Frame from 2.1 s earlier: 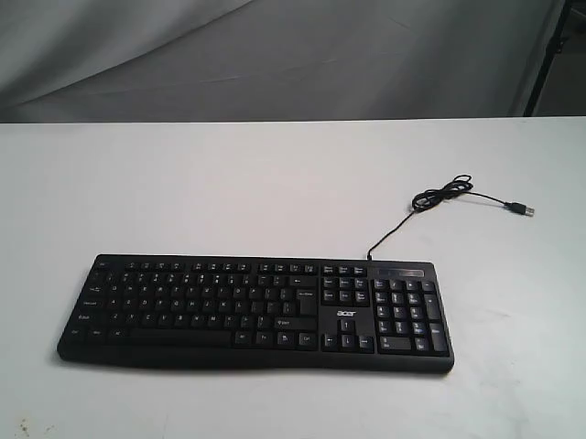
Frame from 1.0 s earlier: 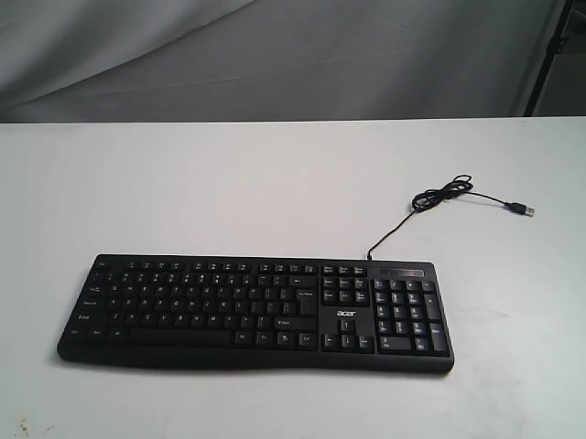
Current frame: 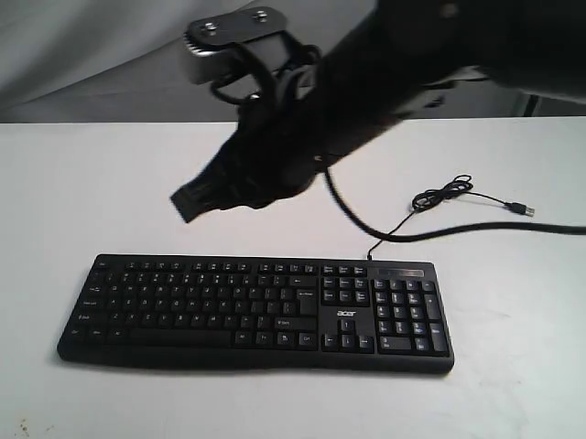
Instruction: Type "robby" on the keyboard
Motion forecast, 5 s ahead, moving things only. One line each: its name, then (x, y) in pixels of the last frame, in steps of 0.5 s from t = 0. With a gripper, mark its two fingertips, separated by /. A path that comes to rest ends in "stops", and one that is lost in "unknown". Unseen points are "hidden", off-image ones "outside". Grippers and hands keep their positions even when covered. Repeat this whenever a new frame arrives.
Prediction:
robot's right gripper: (223, 194)/(223, 194) (149, 253)/(149, 253) (147, 274)/(147, 274) (153, 280)/(153, 280) (156, 284)/(156, 284) (159, 273)/(159, 273) (226, 261)/(226, 261) (229, 275)/(229, 275) (229, 276)/(229, 276) (232, 283)/(232, 283) (198, 264)/(198, 264)

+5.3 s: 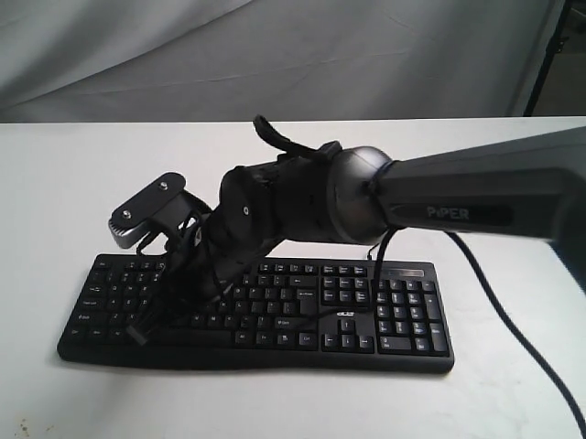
robot's right gripper: (170, 297)/(170, 297) (172, 307)/(172, 307) (174, 314)/(174, 314) (175, 314)/(175, 314) (171, 289)/(171, 289) (183, 270)/(183, 270) (187, 280)/(187, 280) (188, 284)/(188, 284) (202, 219)/(202, 219) (386, 257)/(386, 257) (504, 238)/(504, 238)

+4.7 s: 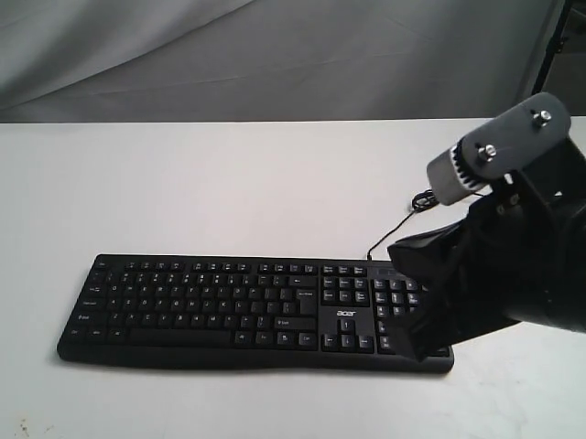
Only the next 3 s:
robot's right gripper: (398, 250)/(398, 250) outside outside outside outside stops

